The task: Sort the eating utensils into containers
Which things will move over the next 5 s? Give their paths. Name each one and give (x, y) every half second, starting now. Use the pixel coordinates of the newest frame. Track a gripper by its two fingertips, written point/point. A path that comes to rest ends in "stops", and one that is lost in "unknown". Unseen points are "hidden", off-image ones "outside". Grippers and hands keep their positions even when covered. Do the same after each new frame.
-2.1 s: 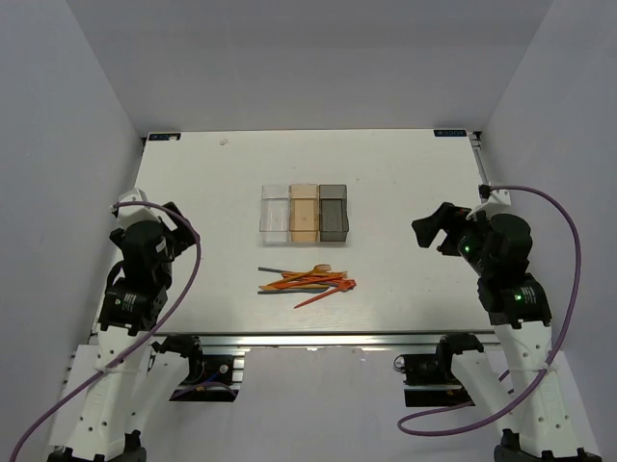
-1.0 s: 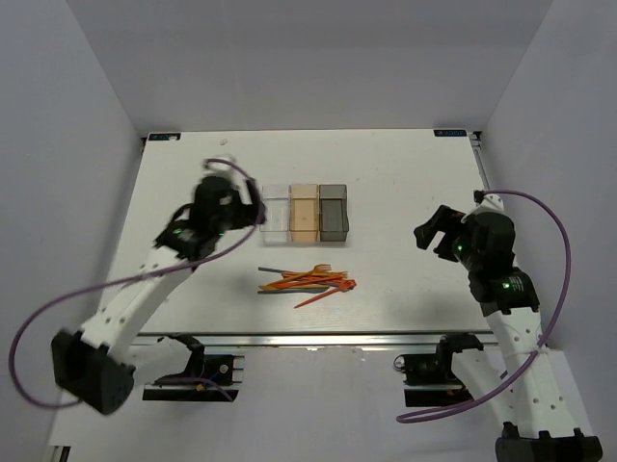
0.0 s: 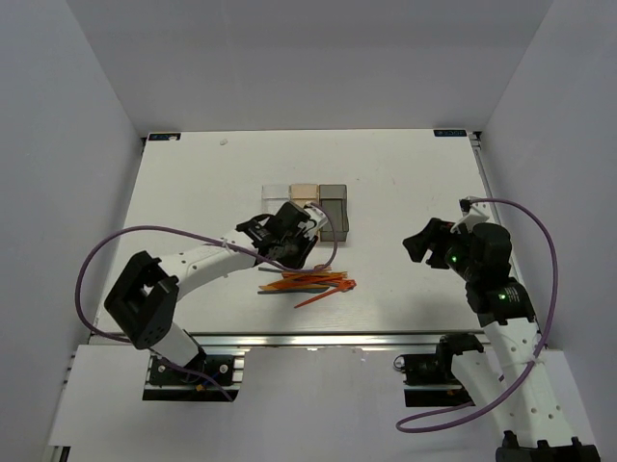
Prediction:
orange plastic fork: (301, 275) (301, 274) (302, 271) (303, 268) (305, 261) hidden hidden hidden hidden hidden (284, 207)
robot's left gripper: (294, 259)/(302, 265) (294, 271)/(300, 276) (295, 271)/(301, 275) (298, 273)/(298, 273) (302, 265)/(302, 265) (299, 209)/(299, 209) (266, 175)/(267, 175) (273, 183)/(273, 183) (270, 199)/(281, 198) (255, 182)/(285, 178) (292, 246)/(319, 255)
robot's right gripper: (405, 240)/(428, 242) (402, 242)/(424, 244) (400, 241)/(423, 242) (401, 241)/(424, 242) (402, 240)/(425, 242) (402, 240)/(425, 242) (400, 241)/(423, 243) stops

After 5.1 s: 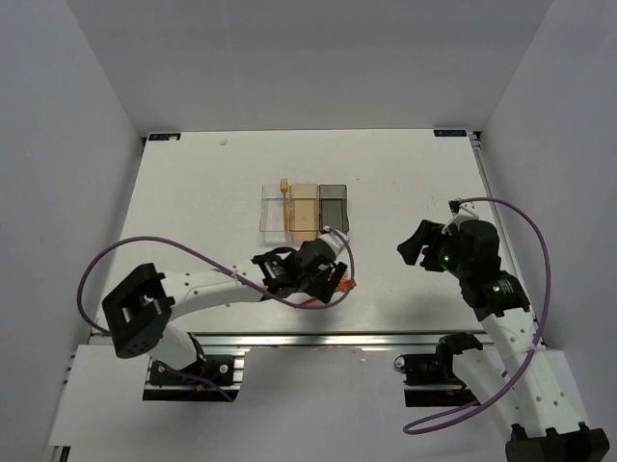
red plastic fork: (328, 293) (328, 293) (329, 294) (331, 295) (330, 265) (300, 223) (277, 194) (279, 203) stops
robot's left gripper: (311, 274)/(332, 288) (330, 287)/(338, 296) (333, 290)/(338, 295) (337, 295)/(337, 296) (329, 230)/(330, 230) (267, 177)/(268, 176) (274, 186)/(275, 186) (275, 196)/(279, 196) (267, 190)/(285, 189) (300, 207)/(323, 217) (318, 262)/(326, 274)

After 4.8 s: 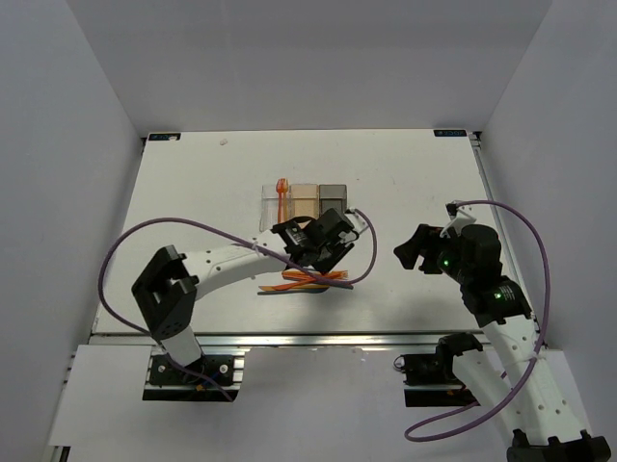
orange plastic fork: (317, 274) (317, 274) (317, 274) (317, 274) (317, 274) (317, 274) (317, 274) (318, 271) (321, 267) (324, 266) (327, 266)
robot's left gripper: (319, 253)/(328, 263) (317, 265)/(322, 273) (314, 263)/(317, 267) (312, 267)/(316, 271) (313, 266)/(316, 271) (314, 266)/(317, 270) (313, 271)/(316, 275) (313, 271)/(316, 275) (318, 269)/(319, 270) (324, 264)/(325, 265) (326, 266)/(326, 266)

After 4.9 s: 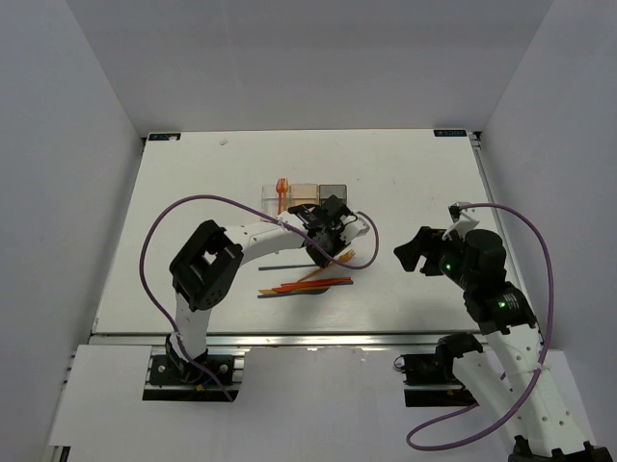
orange plastic fork: (327, 266) (327, 266) (327, 266) (328, 267) (335, 260) (293, 189) (277, 187) (273, 195) (271, 201) (270, 206) (270, 207)
robot's left gripper: (326, 265)/(326, 265) (330, 256)/(335, 263) (335, 259)/(340, 265) (338, 262)/(339, 263) (345, 256)/(346, 257) (317, 184)/(319, 185) (275, 176)/(276, 176) (269, 189)/(270, 189) (270, 191)/(271, 191) (266, 195)/(273, 194) (261, 164)/(293, 168)

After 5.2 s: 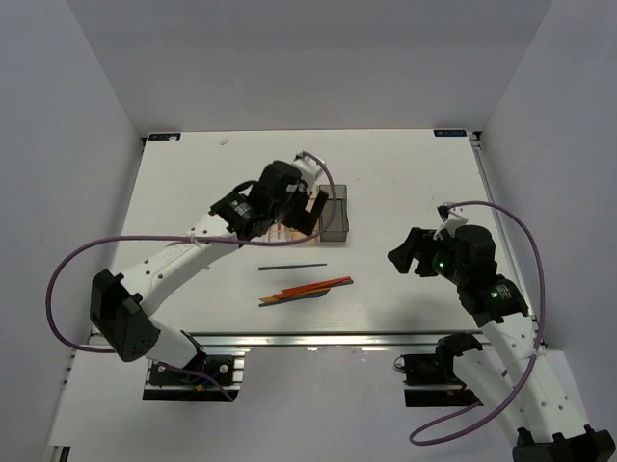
blue-grey chopstick: (292, 267) (292, 267) (292, 267) (292, 267) (293, 268) (294, 269) (297, 267) (305, 264) (316, 259) (350, 246) (382, 264)
robot's left gripper: (286, 202)/(314, 218) (296, 250)/(314, 272) (294, 261)/(305, 277) (295, 263)/(303, 273) (298, 264)/(303, 269) (303, 264)/(303, 264) (305, 264)/(305, 264) (315, 266)/(315, 266) (329, 247)/(329, 247) (334, 166)/(334, 166) (291, 170)/(322, 173)

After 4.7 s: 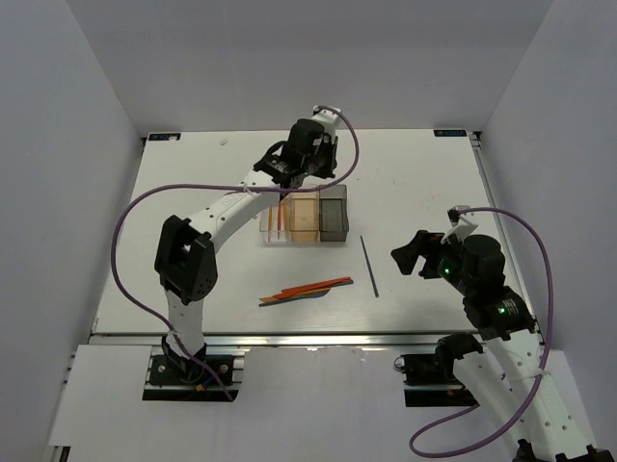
blue-grey chopstick: (369, 267) (384, 264) (385, 263) (385, 259) (376, 243) (345, 203) (335, 200) (329, 206) stops
robot's left gripper: (335, 164)/(335, 164) (240, 159)/(276, 153) (181, 229)/(215, 220) (169, 238)/(204, 227) (162, 240)/(197, 226) (165, 241)/(199, 228) (168, 240)/(203, 228) (169, 240)/(204, 228) (170, 240)/(205, 228) (210, 241)/(243, 238) (202, 238)/(236, 232)
robot's right gripper: (393, 251)/(419, 250) (385, 262)/(410, 265) (384, 263)/(400, 262) (385, 260)/(385, 260) (380, 242)/(380, 242) (345, 198)/(345, 198) (333, 192)/(333, 192) (329, 205)/(330, 205) (323, 183)/(341, 185) (330, 240)/(358, 237) (334, 281)/(344, 277)

